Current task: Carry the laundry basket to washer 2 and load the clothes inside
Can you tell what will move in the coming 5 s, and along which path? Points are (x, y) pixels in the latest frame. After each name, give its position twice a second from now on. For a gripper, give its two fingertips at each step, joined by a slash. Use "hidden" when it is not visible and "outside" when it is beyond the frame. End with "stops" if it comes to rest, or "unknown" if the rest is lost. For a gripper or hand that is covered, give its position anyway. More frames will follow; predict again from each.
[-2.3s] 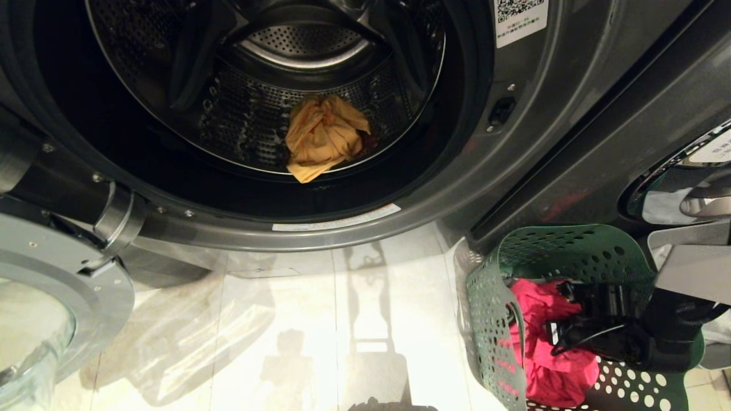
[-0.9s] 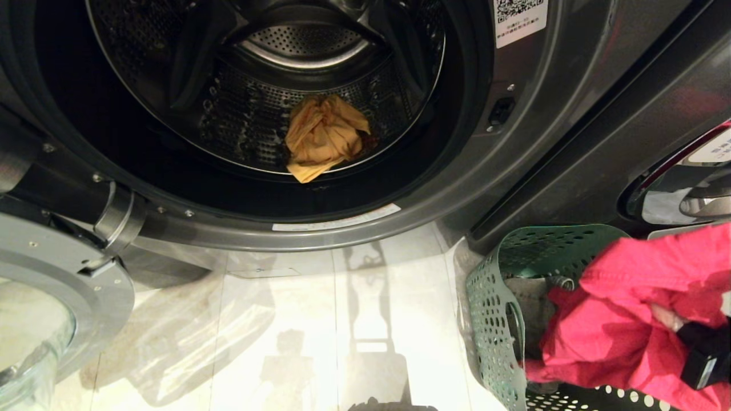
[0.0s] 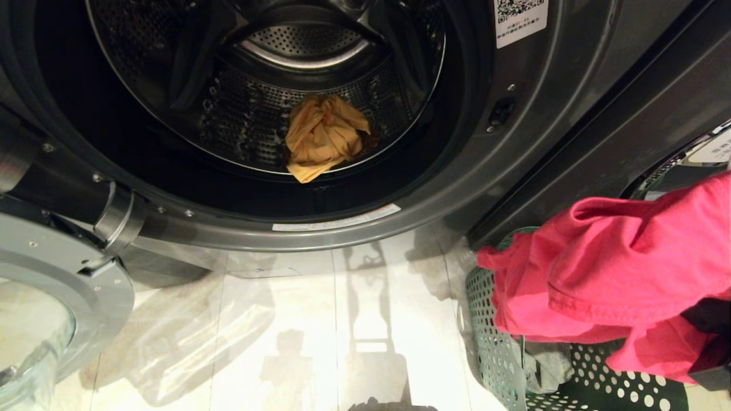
bright pink garment: (611, 277) (611, 287) (613, 290) (621, 290) (622, 267) (609, 221) (611, 171) (606, 175) (602, 179) stops
gray denim garment: (541, 338) (542, 338) (546, 340) (596, 363) hidden hidden hidden hidden hidden hidden hidden
robot's right gripper: (633, 249)/(645, 237) (619, 266)/(631, 253) (615, 269)/(626, 256) (612, 271)/(623, 258) (635, 246)/(649, 237) (673, 197)/(690, 195) (671, 124)/(686, 125) (699, 66)/(712, 70) (710, 33)/(723, 37) (699, 39)/(712, 42) (708, 32)/(721, 35)

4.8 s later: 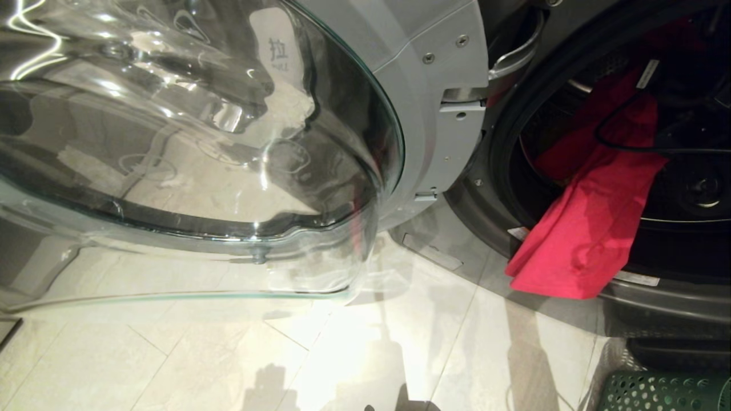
bright pink garment: (598, 180) (600, 175) (592, 174) (589, 177) (586, 180) (583, 187) stops
robot's right gripper: (700, 41)/(712, 44) (707, 21)/(719, 24) (682, 30)/(713, 37) (646, 73)/(707, 81) (641, 87)/(714, 97) (642, 117)/(722, 130) (626, 183)/(709, 191) (616, 197)/(694, 220) (595, 213)/(662, 248) (574, 218)/(638, 251) (563, 218)/(616, 245)

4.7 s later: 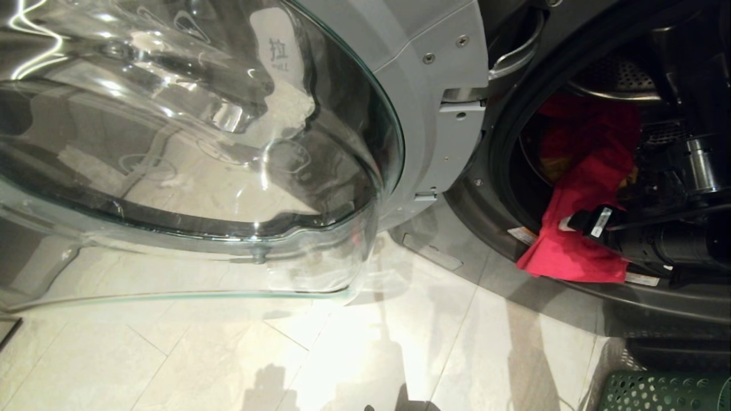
bright pink garment: (584, 190) (584, 188) (584, 185) (580, 168) (577, 151) (573, 136) stops
robot's right gripper: (566, 220)/(629, 251) (567, 221)/(600, 239) (585, 220)/(588, 221) (610, 169)/(612, 171) (617, 94)/(620, 95) (600, 77)/(616, 78) (579, 90)/(630, 92) (593, 140)/(666, 145) (613, 187)/(701, 190) (594, 202)/(681, 202) (585, 242)/(667, 235)

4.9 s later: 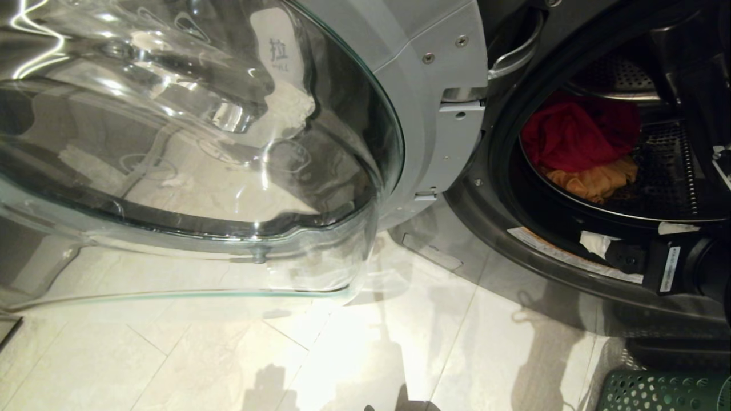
robot's right gripper: (589, 230)/(673, 225) (585, 262)/(667, 253) (581, 270)/(661, 262) (577, 281)/(655, 273) (578, 282)/(657, 273) (578, 279)/(656, 271) (651, 293)/(680, 293) (710, 311)/(713, 311) (708, 310)/(711, 310) (706, 318)/(709, 318) outside

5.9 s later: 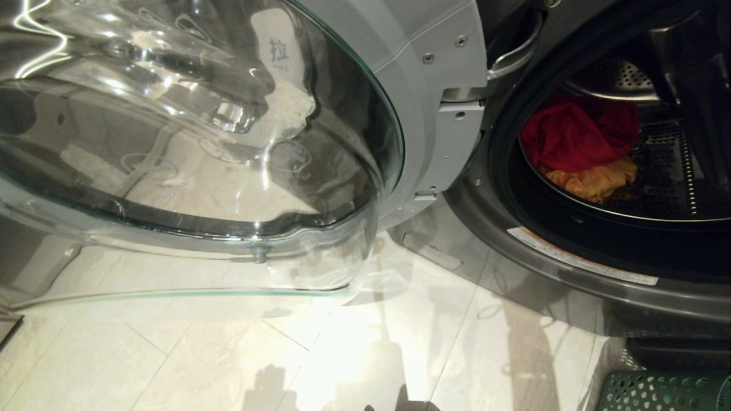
bright pink garment: (578, 134) (578, 134) (578, 134) (578, 134) (522, 121) (379, 110) (319, 116) (268, 122) stops
gray denim garment: hidden hidden hidden hidden hidden (589, 360) (556, 341) (522, 323) (525, 323) stops
robot's right gripper: outside outside outside outside outside outside (730, 372)/outside (656, 372)/(659, 372) (600, 340)/(624, 344) (559, 312)/(592, 315) (528, 306)/(563, 303)

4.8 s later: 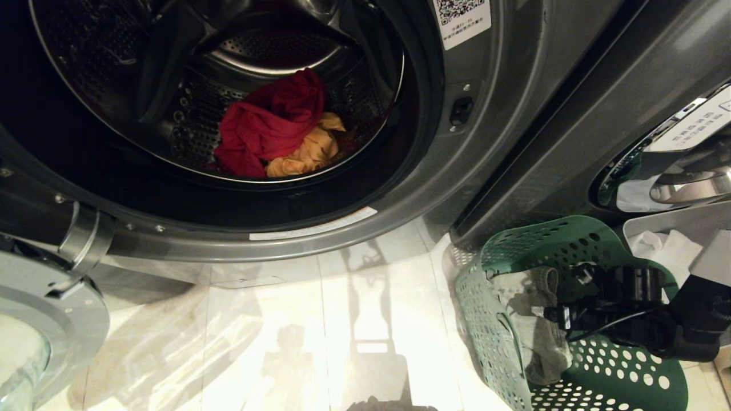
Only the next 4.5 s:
gray denim garment: (530, 323) (530, 323) (530, 323) (530, 323) (533, 323) (536, 323) (544, 322) (582, 316) (617, 288) (647, 244)
robot's right gripper: (536, 308)/(571, 307) (530, 296)/(569, 288) (521, 291)/(558, 282) (511, 292)/(543, 283) (526, 289)/(530, 287) (538, 285)/(540, 285) (574, 277)/(577, 277) (649, 273)/(654, 272) outside outside

